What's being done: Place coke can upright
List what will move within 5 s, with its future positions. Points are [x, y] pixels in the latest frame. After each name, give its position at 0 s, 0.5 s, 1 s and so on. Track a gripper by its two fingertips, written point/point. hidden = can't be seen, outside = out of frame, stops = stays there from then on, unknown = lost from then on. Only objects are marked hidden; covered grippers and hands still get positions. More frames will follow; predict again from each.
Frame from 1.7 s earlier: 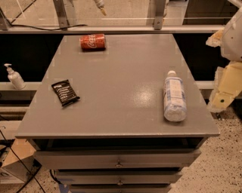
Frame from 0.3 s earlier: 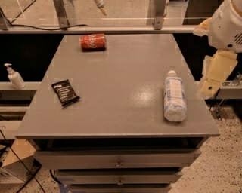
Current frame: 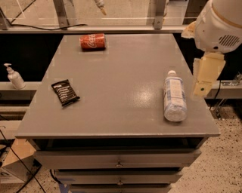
robot gripper: [197, 98]/[183, 35] [179, 90]/[159, 33] [164, 84]/[142, 32] [150, 79]/[127, 30] [137, 74]/[113, 28] [129, 72]/[107, 27] [123, 67]/[102, 23] [116, 60]/[96, 19] [112, 58]/[94, 19] [108, 60]/[93, 23] [105, 61]/[93, 26]

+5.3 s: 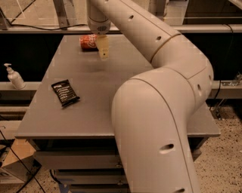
robot gripper: [104, 60]/[93, 28] [103, 60]/[93, 30] [101, 60]/[93, 32] [102, 60]/[93, 33] [102, 60]/[94, 34] [102, 60]/[94, 34] [102, 60]/[94, 34] [99, 54]/[95, 38] [97, 52]/[94, 39] [97, 51]/[94, 38] [99, 47]/[95, 35]

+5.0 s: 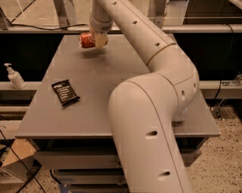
red coke can: [93, 40] [99, 36] [102, 37] [103, 40] [103, 44] [105, 44] [109, 42] [118, 41] [123, 41] [128, 41] [133, 42]
robot gripper: [99, 47]/[95, 35] [105, 45]/[100, 31] [108, 47]/[103, 32] [108, 51]/[104, 35] [108, 55]/[104, 38] [109, 55]/[106, 38] [112, 54]/[109, 37] [118, 52]/[118, 36] [123, 52]/[123, 36] [128, 52]/[128, 37] [131, 53]/[132, 38]

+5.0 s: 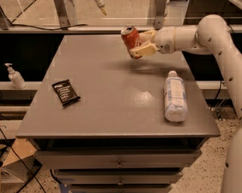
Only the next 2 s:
red coke can: [133, 42] [135, 44] [138, 48] [140, 49] [142, 49]
robot gripper: [131, 53]/[132, 38] [133, 54]/[135, 40] [136, 58]/[138, 44] [137, 59]/[139, 45] [138, 60]/[141, 46]

